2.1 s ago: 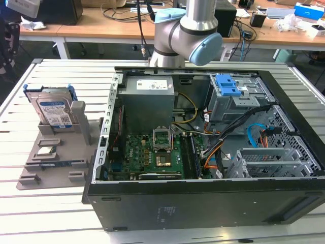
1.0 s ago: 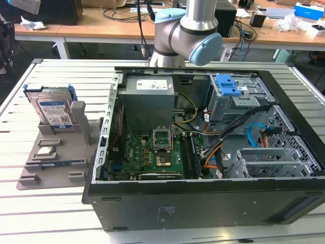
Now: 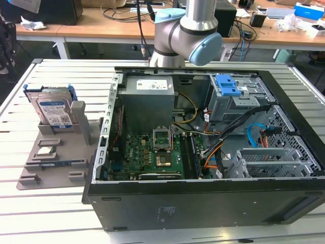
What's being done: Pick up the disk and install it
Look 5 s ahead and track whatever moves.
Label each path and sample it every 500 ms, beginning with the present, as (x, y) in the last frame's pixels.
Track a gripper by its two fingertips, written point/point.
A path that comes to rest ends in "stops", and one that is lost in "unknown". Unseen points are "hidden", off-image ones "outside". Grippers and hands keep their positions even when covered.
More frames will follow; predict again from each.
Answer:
black robot gripper: (12, 81)/(14, 68) (8, 82)/(19, 68) (12, 79)/(23, 67) (13, 79)/(24, 67) (14, 80)/(25, 68) (15, 81)/(25, 69) (17, 83)/(26, 70) (17, 84)/(27, 72) (18, 85)/(28, 73) (19, 86)/(28, 74) (19, 87)/(29, 75)

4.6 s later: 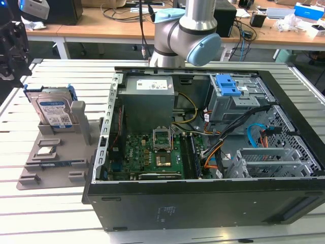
black robot gripper: (19, 86)/(28, 74) (19, 87)/(29, 76) (20, 89)/(30, 77) (21, 90)/(30, 78) (21, 91)/(31, 79) (22, 92)/(32, 81) (23, 93)/(32, 82) (24, 95)/(33, 83) (25, 96)/(34, 84) (28, 94)/(37, 82) (31, 93)/(40, 82)

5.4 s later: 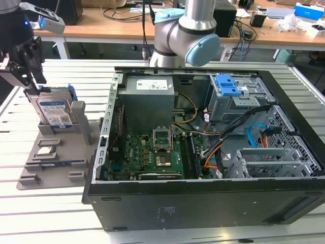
black robot gripper: (35, 94)/(43, 83) (37, 98)/(45, 88) (40, 102)/(47, 91) (43, 105)/(49, 94) (44, 106)/(49, 96) (45, 105)/(48, 99) (45, 105)/(48, 99) (45, 105)/(48, 99) (44, 105)/(48, 98) (43, 102)/(46, 96) (42, 100)/(45, 93)

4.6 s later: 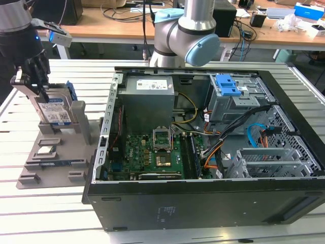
hard disk in blue caddy: (53, 106) (53, 103) (52, 101) (51, 98) (50, 95) (48, 91) (47, 86) (45, 81) (44, 76) (41, 70) (39, 63)
black robot gripper: (43, 102)/(46, 95) (42, 99)/(45, 93) (41, 96)/(44, 90) (40, 94)/(43, 87) (39, 90)/(42, 83) (37, 86)/(41, 79) (35, 80)/(39, 74) (33, 73)/(36, 67) (30, 68)/(34, 62) (28, 61)/(31, 55) (25, 54)/(29, 48)

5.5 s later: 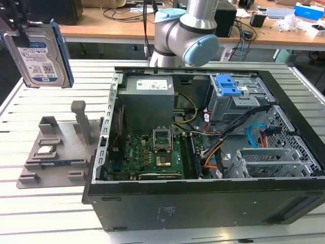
hard disk in blue caddy: (37, 56) (35, 52) (34, 46) (32, 40) (30, 34) (28, 28) (26, 22) (25, 18) (23, 13) (22, 8) (20, 3)
black robot gripper: (23, 46)/(26, 41) (21, 41)/(24, 35) (18, 35)/(22, 30) (15, 28)/(19, 23) (12, 21)/(17, 16) (9, 14)/(14, 9) (6, 7)/(11, 3) outside outside outside outside

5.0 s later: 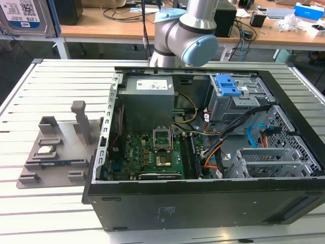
hard disk in blue caddy: (20, 3) (22, 3) (24, 3) (28, 3) (34, 3) (41, 3) (49, 3) (57, 3) (65, 3) (73, 3) (78, 3)

